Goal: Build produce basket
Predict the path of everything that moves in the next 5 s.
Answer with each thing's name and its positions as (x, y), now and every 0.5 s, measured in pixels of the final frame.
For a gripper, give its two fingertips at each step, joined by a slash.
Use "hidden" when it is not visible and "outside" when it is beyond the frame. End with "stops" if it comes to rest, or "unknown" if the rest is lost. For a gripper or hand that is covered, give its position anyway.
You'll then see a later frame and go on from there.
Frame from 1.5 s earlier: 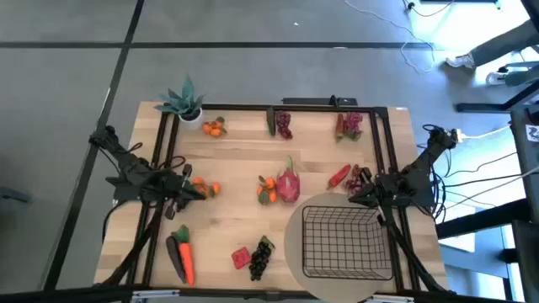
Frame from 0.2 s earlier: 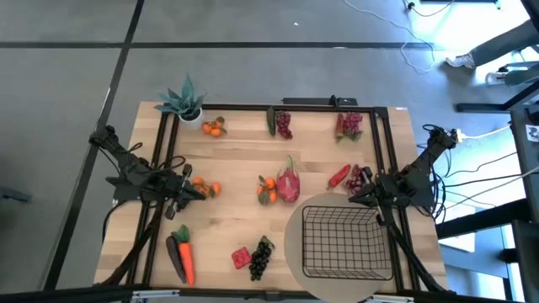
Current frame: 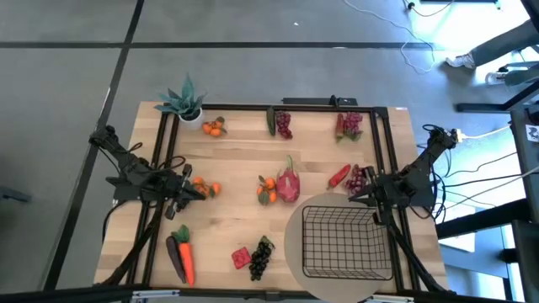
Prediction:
robot's left gripper: (205, 199)/(205, 199) (205, 199)/(205, 199) (200, 185)/(200, 185) (197, 160)/(197, 160) (189, 160)/(189, 160) (189, 160)/(189, 160) (192, 161)/(192, 161) (192, 154)/(196, 156) (218, 148)/(221, 149) (247, 151)/(250, 153) (276, 147)/(279, 148)
robot's right gripper: (349, 200)/(349, 200) (349, 199)/(349, 199) (347, 186)/(347, 186) (347, 185)/(347, 185) (355, 174)/(355, 174) (351, 170)/(351, 170) (342, 173)/(342, 173) (338, 175)/(338, 175) (334, 169)/(334, 169) stops

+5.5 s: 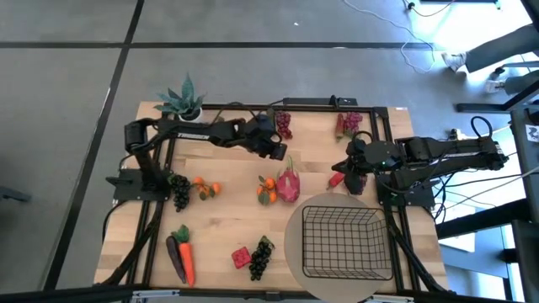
pink dragon fruit: (288, 183) (288, 183) (288, 183) (288, 183) (288, 186) (288, 187) (288, 188) (288, 189) (291, 181) (294, 169) (293, 169)
robot's left gripper: (281, 155)/(284, 156) (285, 158)/(289, 158) (288, 159)/(291, 159) (288, 157)/(291, 158) (289, 160)/(292, 160) (289, 161)/(292, 161) (291, 161)/(291, 161) (295, 161)/(295, 161) (307, 160)/(307, 160) (311, 159)/(311, 159) (308, 155)/(308, 155)

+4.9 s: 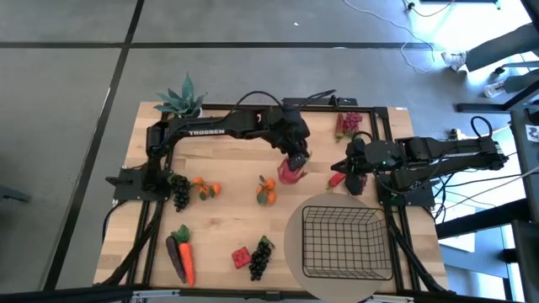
pink dragon fruit: (292, 169) (295, 170) (305, 178) (316, 196) (329, 215) (325, 229) stops
robot's left gripper: (310, 155)/(310, 155) (311, 153)/(311, 153) (315, 170)/(315, 170) (328, 184)/(328, 184) (344, 200)/(344, 200) (341, 219)/(341, 219) (339, 221)/(339, 221) (334, 226)/(334, 226) (334, 223)/(334, 224) (334, 210)/(336, 214) (336, 203)/(337, 207)
robot's right gripper: (332, 168)/(332, 168) (332, 158)/(332, 158) (335, 163)/(335, 163) (354, 185)/(354, 185) (356, 190)/(356, 190) (361, 195)/(361, 195) stops

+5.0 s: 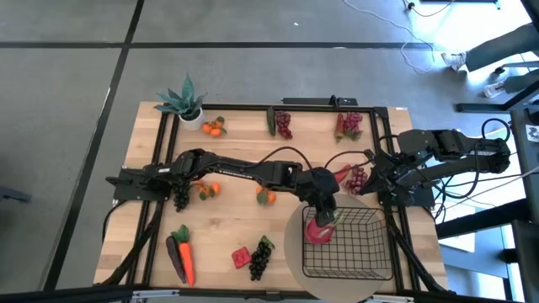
robot's left gripper: (336, 203)/(337, 207) (316, 186)/(318, 190) (281, 192)/(284, 196) (250, 229)/(254, 233) (238, 251)/(242, 255) (237, 251)/(240, 256) (238, 251)/(241, 257) (238, 252)/(243, 262) (238, 251)/(246, 271) stops
robot's right gripper: (360, 194)/(360, 194) (361, 190)/(361, 190) (360, 186)/(360, 186) (350, 191)/(350, 191) (352, 210)/(352, 210) stops

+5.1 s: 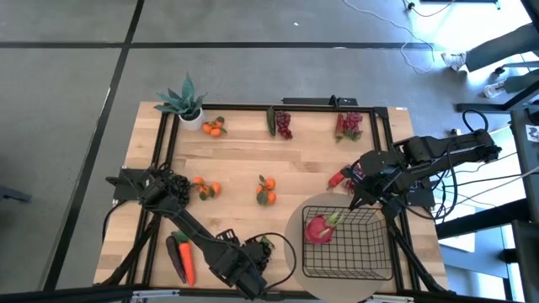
small red square fruit piece: hidden hidden hidden hidden hidden hidden hidden hidden hidden (305, 231) (316, 241)
robot's left gripper: (238, 251)/(245, 269) (238, 249)/(246, 266) (240, 248)/(247, 265) (244, 245)/(251, 263) (241, 250)/(248, 267) (243, 252)/(248, 263) (248, 246)/(252, 258) (268, 235)/(272, 248) (301, 230)/(304, 242) (315, 229)/(317, 242) (323, 234)/(325, 246)
robot's right gripper: (350, 210)/(350, 210) (350, 210)/(350, 210) (350, 210)/(350, 210) (350, 210)/(350, 210) (350, 210)/(350, 210) (350, 210)/(350, 210) (350, 210)/(350, 210) (350, 211)/(350, 211) (351, 209)/(351, 209) (361, 189)/(361, 189) (365, 185)/(365, 185)

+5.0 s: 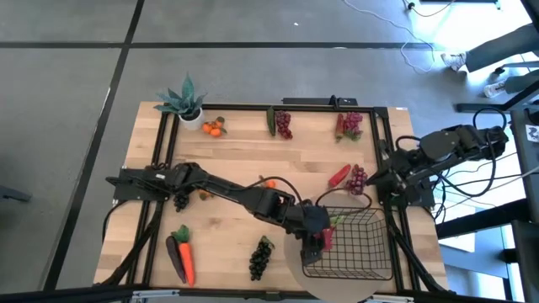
small red square fruit piece: (316, 241) (314, 248) (314, 250) (314, 249) (315, 249) (316, 248) (314, 249) (314, 249) (316, 255) stops
robot's left gripper: (323, 234)/(325, 246) (320, 242)/(321, 254) (318, 242)/(319, 255) (317, 241)/(319, 255) (318, 240)/(320, 254) (318, 240)/(320, 254) (315, 240)/(318, 254) (315, 239)/(317, 254) (314, 234)/(317, 253) (319, 221)/(322, 241) (299, 185)/(309, 203)
robot's right gripper: (365, 185)/(365, 185) (365, 185)/(365, 185) (365, 185)/(365, 185) (365, 185)/(365, 185) (374, 200)/(374, 200) stops

